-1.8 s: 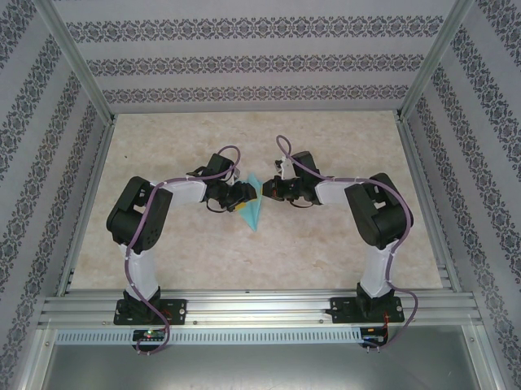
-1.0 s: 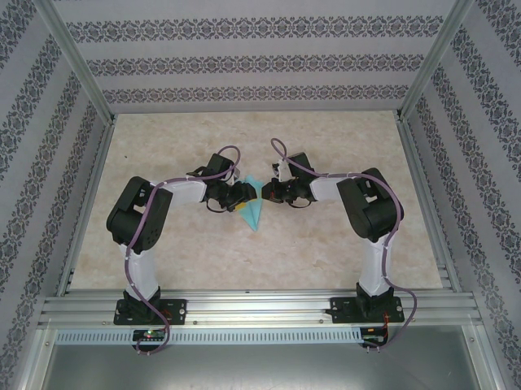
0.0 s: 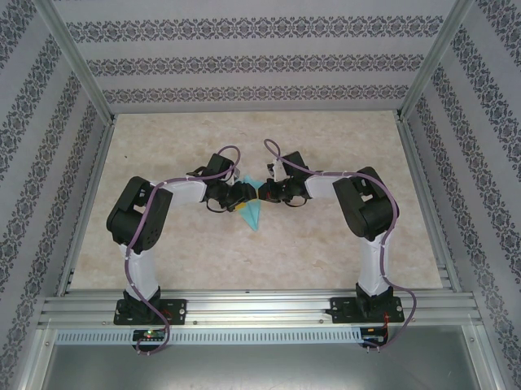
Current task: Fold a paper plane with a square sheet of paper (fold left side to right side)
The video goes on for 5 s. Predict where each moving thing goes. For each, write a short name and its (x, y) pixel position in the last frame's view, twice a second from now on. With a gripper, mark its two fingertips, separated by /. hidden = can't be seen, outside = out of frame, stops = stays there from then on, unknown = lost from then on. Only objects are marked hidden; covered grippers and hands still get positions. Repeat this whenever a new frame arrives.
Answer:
robot's right gripper: (257, 198)/(257, 198) (257, 198)/(257, 198) (257, 198)/(257, 198) (256, 198)/(257, 198) (256, 198)/(257, 198) (263, 185)/(267, 186) (250, 219)/(252, 220) (250, 222)/(253, 222) (250, 224)/(253, 224) stops

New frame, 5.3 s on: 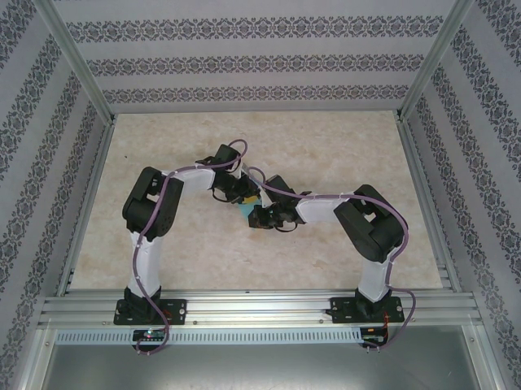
robot's left gripper: (253, 199)/(257, 196) (253, 182)/(257, 179) (236, 165)/(242, 161) (250, 193)/(255, 190) (250, 199)/(254, 196) stops
robot's right gripper: (249, 226)/(251, 226) (249, 226)/(251, 226) (250, 232)/(251, 232) (251, 234)/(253, 234) (253, 232)/(255, 232) (249, 218)/(250, 219) (249, 219)/(251, 220) (249, 222)/(251, 222) (252, 227)/(254, 227) (258, 235)/(260, 235) (252, 227)/(254, 227)

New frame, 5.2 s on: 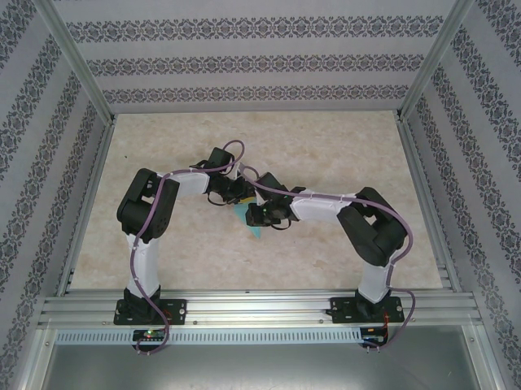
light blue folded paper: (250, 209) (250, 209) (250, 209) (251, 209) (251, 209) (251, 208) (251, 208) (252, 200) (255, 180) (256, 171) (258, 168)
robot's left gripper: (251, 199)/(255, 197) (251, 199)/(255, 196) (251, 199)/(255, 196) (251, 199)/(255, 197) (251, 198)/(256, 195) (248, 172)/(256, 167) (244, 198)/(252, 193) (256, 192)/(257, 191) (257, 163)/(258, 163) (257, 154)/(257, 154) (261, 151)/(261, 151)
robot's right gripper: (248, 222)/(250, 222) (251, 226)/(253, 226) (253, 232)/(255, 232) (256, 238)/(258, 238) (267, 249)/(270, 249) (285, 212)/(296, 212) (296, 202)/(315, 208) (291, 202)/(306, 209) (273, 201)/(282, 208) (261, 190)/(264, 196) (257, 182)/(257, 187)

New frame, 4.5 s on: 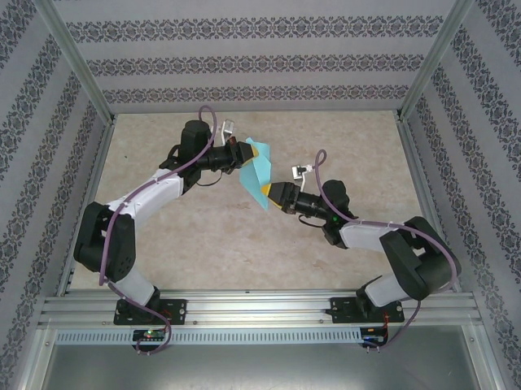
light blue folded paper: (256, 171) (258, 168) (259, 171) (264, 181) (271, 184) hidden hidden (264, 219) (266, 218) stops
robot's left gripper: (257, 154)/(257, 154) (261, 151)/(261, 151) (261, 155)/(261, 154) (249, 170)/(257, 163) (203, 169)/(220, 162) (163, 180)/(186, 172) (157, 184)/(181, 174) (194, 194)/(212, 186) (240, 207)/(252, 201) (254, 203)/(262, 200) (258, 199)/(258, 199)
robot's right gripper: (261, 190)/(265, 196) (257, 182)/(257, 188) (258, 184)/(259, 188) (263, 193)/(265, 194) (276, 205)/(277, 205) (280, 212)/(280, 212) (264, 226)/(271, 217) (258, 223)/(281, 210) (289, 204)/(317, 201) (302, 202)/(326, 205) (290, 208)/(303, 212)

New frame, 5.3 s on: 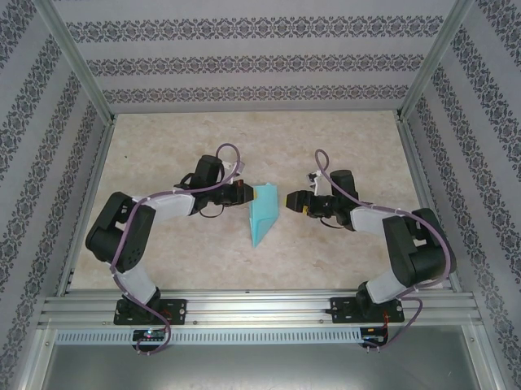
light blue folded paper: (263, 210) (265, 210) (266, 210) (268, 212) (270, 216) (272, 218) (271, 219) (271, 220) (269, 222) (267, 222) (263, 220)
robot's left gripper: (256, 196)/(256, 196) (257, 195)/(257, 195) (257, 194)/(257, 194) (239, 189)/(248, 187) (254, 224)/(265, 228) (263, 236)/(277, 243) (261, 238)/(274, 245) (261, 238)/(271, 243) (262, 238)/(271, 243) (259, 239)/(267, 241) (257, 238)/(263, 239)
robot's right gripper: (282, 202)/(291, 206) (275, 196)/(279, 198) (276, 198)/(277, 198) (278, 203)/(278, 203) (282, 207)/(282, 207) (282, 206)/(282, 206) (281, 208)/(281, 208) (280, 209)/(281, 211) (294, 201)/(301, 207) (292, 220)/(299, 225) (276, 223)/(281, 226)

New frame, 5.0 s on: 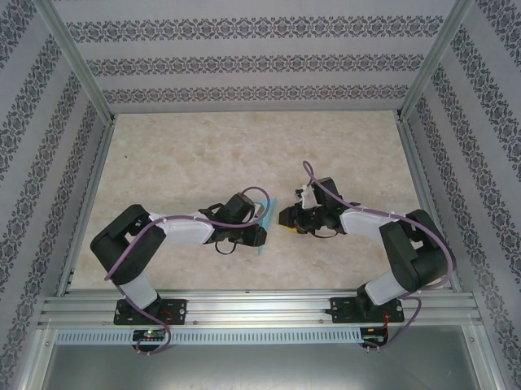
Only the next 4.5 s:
robot's left gripper: (257, 238)/(263, 239) (258, 238)/(263, 238) (258, 238)/(263, 238) (258, 238)/(263, 238) (257, 237)/(265, 238) (248, 226)/(258, 225) (250, 216)/(257, 213) (255, 215)/(261, 213) (257, 216)/(259, 216) (257, 217)/(258, 217)
robot's right gripper: (276, 223)/(281, 226) (266, 222)/(271, 225) (263, 220)/(267, 222) stops

